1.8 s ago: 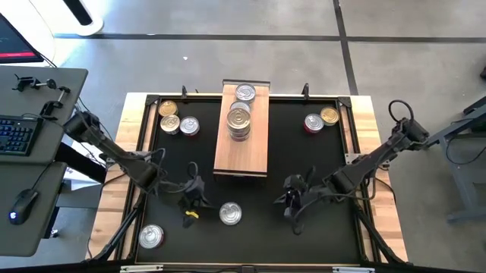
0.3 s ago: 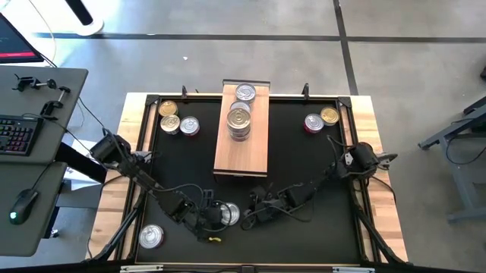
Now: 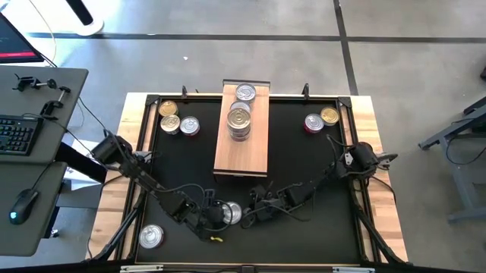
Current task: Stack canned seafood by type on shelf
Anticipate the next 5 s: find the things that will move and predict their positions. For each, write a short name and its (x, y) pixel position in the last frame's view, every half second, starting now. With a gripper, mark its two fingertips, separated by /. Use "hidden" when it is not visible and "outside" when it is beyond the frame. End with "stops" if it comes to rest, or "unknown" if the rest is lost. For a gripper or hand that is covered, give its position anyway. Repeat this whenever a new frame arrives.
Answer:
silver can with green label: (231, 213) (232, 217) (233, 208) (234, 202) (233, 196) (232, 192) (235, 193) stops
left gripper: (226, 203)/(222, 223) (229, 208)/(224, 225) (233, 203)/(229, 217) (234, 199)/(231, 212) (233, 192)/(231, 205) (234, 189)/(230, 200) (237, 190)/(231, 201) (230, 190)/(225, 204) (220, 190)/(216, 207) (211, 190)/(207, 209) (192, 189)/(190, 208)
right gripper: (242, 209)/(244, 215) (240, 209)/(242, 217) (240, 212)/(243, 218) (240, 212)/(244, 218) (240, 200)/(242, 212) (238, 194)/(239, 208) (247, 201)/(248, 216) (248, 200)/(247, 213) (246, 195)/(244, 208) (245, 191)/(241, 202) (242, 189)/(237, 199)

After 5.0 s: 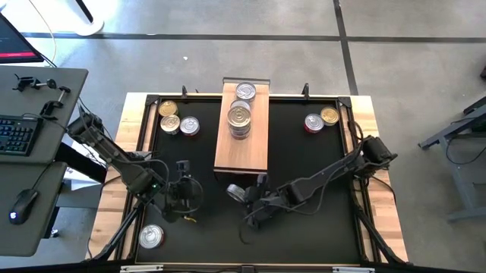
silver can with green label: (236, 193) (235, 193) (237, 194) (240, 226) (244, 180) (254, 166) (265, 152) (267, 146) (269, 117) (253, 89) (245, 80)
left gripper: (192, 189)/(190, 208) (192, 189)/(190, 208) (192, 189)/(190, 208) (191, 187)/(187, 204) (190, 184)/(185, 199) (207, 171)/(204, 180) (224, 158)/(223, 161) (232, 152)/(231, 155) (232, 157)/(231, 160) (230, 161)/(229, 164) (228, 163)/(227, 166)
right gripper: (242, 189)/(237, 199) (241, 188)/(235, 199) (241, 189)/(236, 200) (242, 218)/(244, 231) (251, 175)/(250, 186) (261, 163)/(260, 171) (270, 151)/(270, 157) (270, 145)/(271, 150) (272, 117)/(273, 121) (254, 87)/(256, 93) (247, 77)/(249, 82)

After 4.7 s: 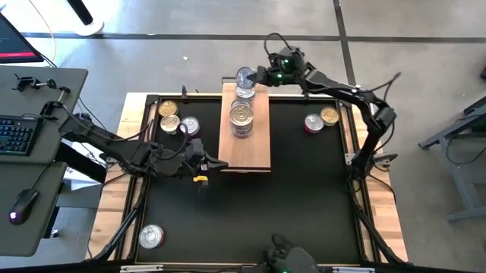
silver can with green label: (246, 78) (245, 81) (244, 83) (244, 85) stops
right gripper: (248, 76)/(249, 81) (246, 78)/(248, 83) (245, 80)/(247, 85) (244, 82)/(247, 87) (244, 84)/(246, 89) (244, 85)/(246, 90) (245, 88)/(247, 92) (244, 89)/(247, 93) (244, 88)/(246, 92) (245, 87)/(247, 91) (250, 83)/(253, 88)

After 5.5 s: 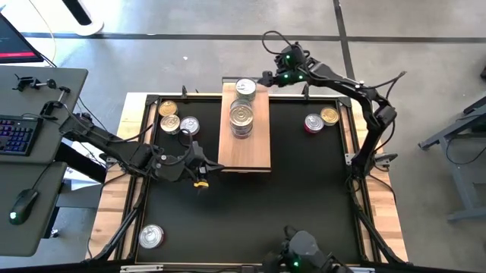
left gripper: (225, 165)/(224, 168) (225, 163)/(224, 166) (217, 155)/(216, 158) (212, 145)/(211, 148) (218, 122)/(217, 125) (216, 102)/(216, 107) (200, 105)/(199, 110) (193, 111)/(190, 118) (192, 119)/(187, 128) (193, 125)/(186, 134) (204, 128)/(198, 136)
right gripper: (255, 80)/(259, 84) (262, 79)/(265, 83) (269, 91)/(273, 97) (283, 112)/(286, 122) (285, 129)/(293, 139) (280, 134)/(293, 142) (281, 124)/(289, 135) (281, 121)/(287, 133) (280, 121)/(285, 134) (287, 114)/(291, 127) (298, 114)/(303, 127)

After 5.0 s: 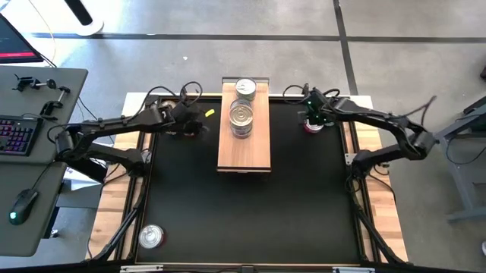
silver can with red label: (314, 123) (314, 123) (314, 123) (314, 123) (313, 123) (313, 124) (313, 124) (312, 132) (311, 146) (309, 160) (309, 160)
left gripper: (204, 128)/(198, 136) (213, 143)/(210, 148) (224, 146)/(223, 150) (237, 139)/(236, 142) (242, 137)/(241, 140) (239, 132)/(237, 136) (224, 135)/(222, 138) (217, 141)/(216, 144) (217, 149)/(215, 151) (216, 156)/(215, 159) (232, 177)/(230, 180)
right gripper: (298, 114)/(303, 127) (298, 118)/(306, 129) (298, 120)/(308, 130) (298, 121)/(308, 131) (298, 122)/(308, 131) (298, 122)/(308, 132) (298, 122)/(308, 132) (298, 129)/(309, 139) (299, 141)/(311, 150) (299, 152)/(312, 161) (301, 139)/(311, 149)

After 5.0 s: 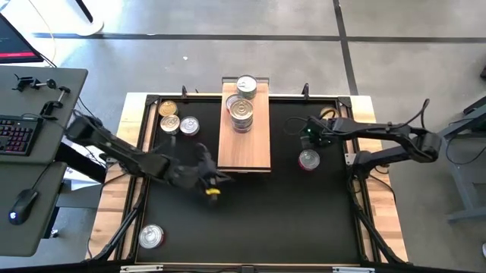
silver can with red label: (309, 160) (302, 166) (295, 171) (288, 174) (283, 174) (283, 174) (284, 174) (286, 178) (295, 208) (270, 222) (259, 228)
left gripper: (232, 177)/(230, 180) (223, 188)/(221, 193) (215, 198)/(212, 206) (215, 200)/(212, 205) (217, 193)/(215, 196) (221, 191)/(220, 194) (235, 207)/(233, 210) (251, 225)/(250, 227) (248, 230)/(245, 233) (243, 230)/(240, 235) (240, 228)/(237, 234)
right gripper: (301, 139)/(311, 149) (297, 152)/(304, 163) (292, 165)/(298, 177) (285, 167)/(289, 180) (278, 169)/(282, 182) (279, 170)/(283, 182) (282, 171)/(285, 183) (286, 174)/(289, 187) (298, 202)/(297, 215) (271, 215)/(273, 228) (267, 218)/(269, 234)

